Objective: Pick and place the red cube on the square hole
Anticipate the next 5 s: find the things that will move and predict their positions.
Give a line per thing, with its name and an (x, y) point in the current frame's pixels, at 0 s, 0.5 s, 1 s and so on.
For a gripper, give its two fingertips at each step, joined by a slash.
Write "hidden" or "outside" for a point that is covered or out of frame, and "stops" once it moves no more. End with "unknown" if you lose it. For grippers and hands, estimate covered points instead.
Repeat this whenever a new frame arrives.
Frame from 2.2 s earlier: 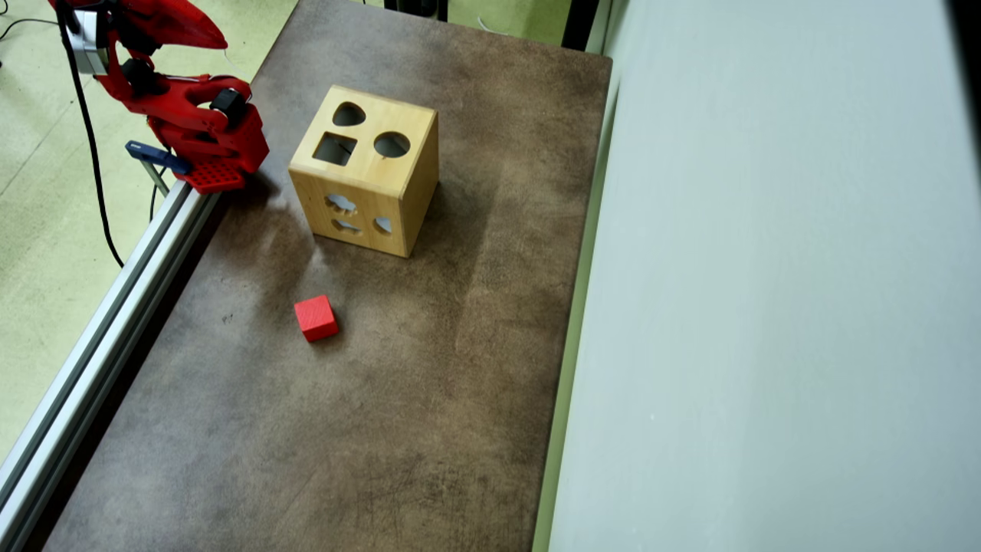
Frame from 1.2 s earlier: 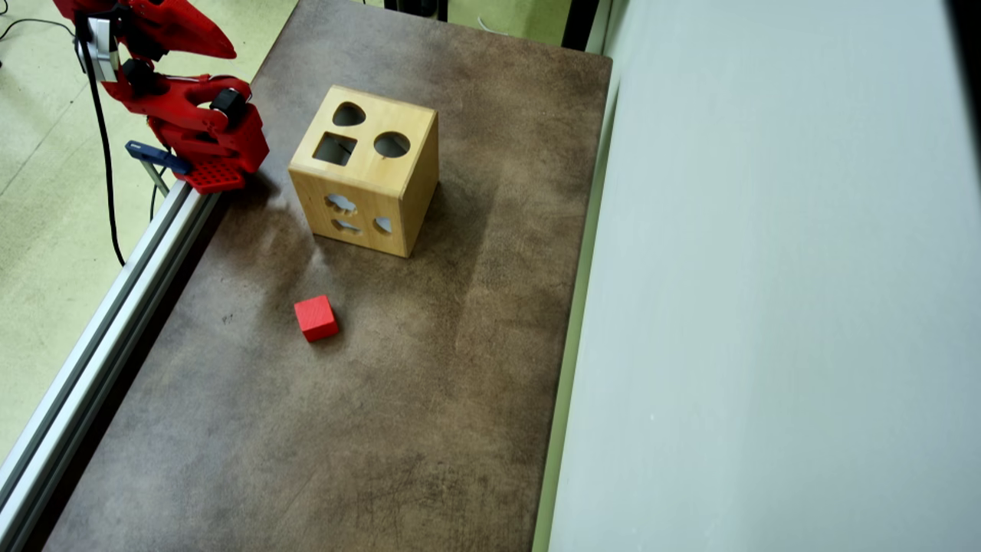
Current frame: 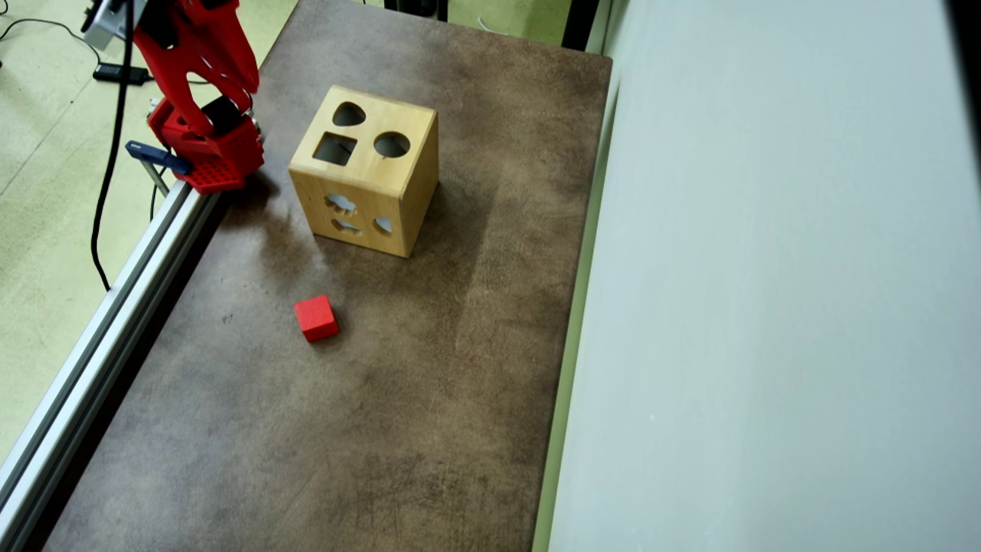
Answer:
gripper: (270, 100)/(270, 100) (271, 210)/(271, 210) (300, 270)/(300, 270) (302, 276)/(302, 276) (300, 281)/(252, 282) (302, 310)/(256, 310) (304, 314)/(259, 318) (306, 312)/(261, 318) (309, 313)/(264, 319) (312, 322)/(268, 328) (313, 323)/(282, 327)

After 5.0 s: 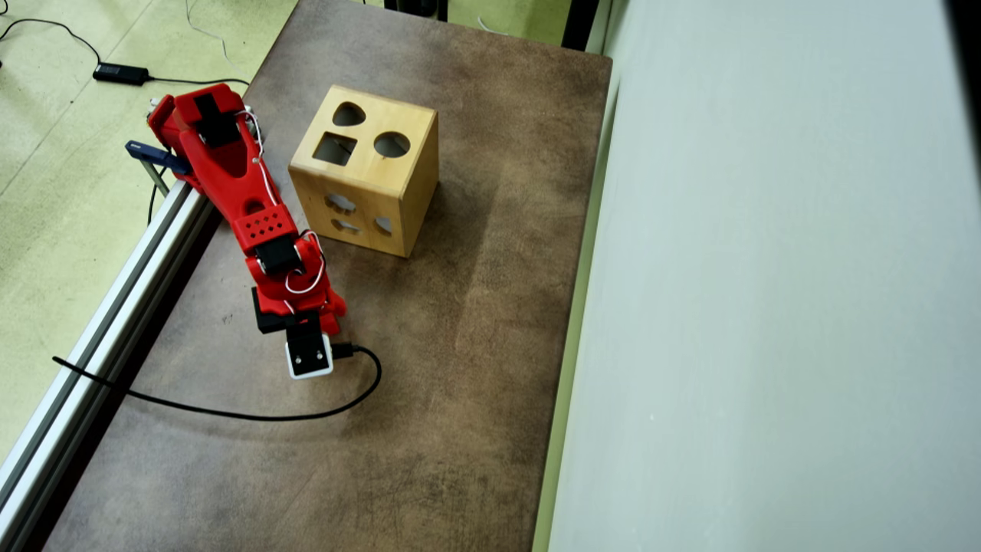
red cube: (316, 317) (317, 318) (316, 312) (305, 260) (309, 164) (340, 115) (339, 123) (327, 130) (325, 133) stops
gripper: (313, 323)/(282, 327) (313, 323)/(290, 326) (312, 325)/(289, 325) (288, 276)/(269, 274) (299, 162)/(283, 163) (339, 107)/(320, 111) (334, 131)/(313, 128) (321, 135)/(300, 131) (319, 138)/(298, 133) stops

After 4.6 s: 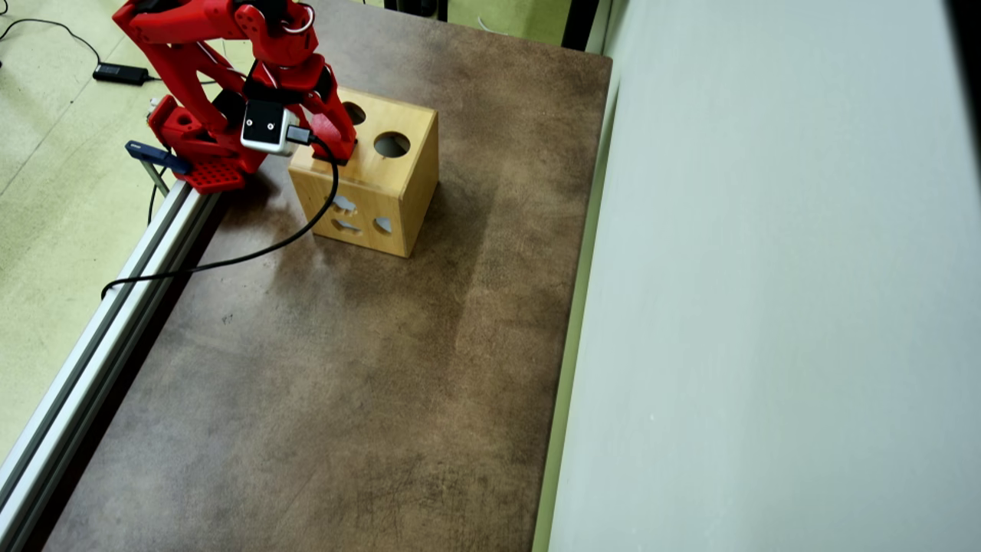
gripper: (320, 144)/(299, 138) (320, 142)/(298, 137) (308, 151)/(288, 144) (309, 150)/(289, 143) (318, 147)/(297, 141) (320, 147)/(299, 142) (324, 142)/(303, 138) (321, 146)/(300, 141) (317, 157)/(297, 150) stops

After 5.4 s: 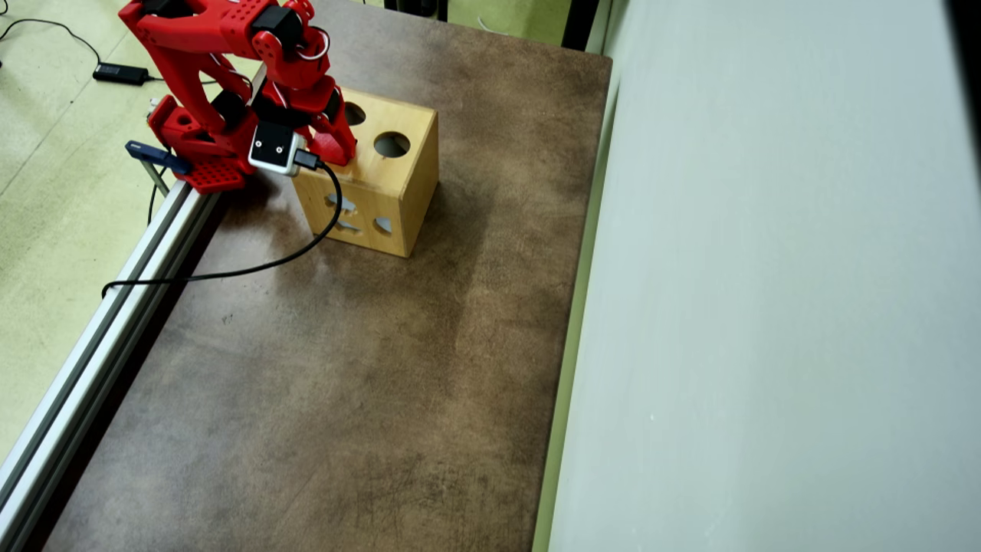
gripper: (319, 164)/(298, 155) (313, 163)/(266, 141) (314, 155)/(231, 116) (309, 142)/(230, 115) (269, 84)/(225, 109) (232, 49)/(221, 106) (225, 35)/(230, 93) (236, 33)/(237, 87) (247, 38)/(248, 58) (247, 40)/(247, 41) (247, 45)/(247, 45)

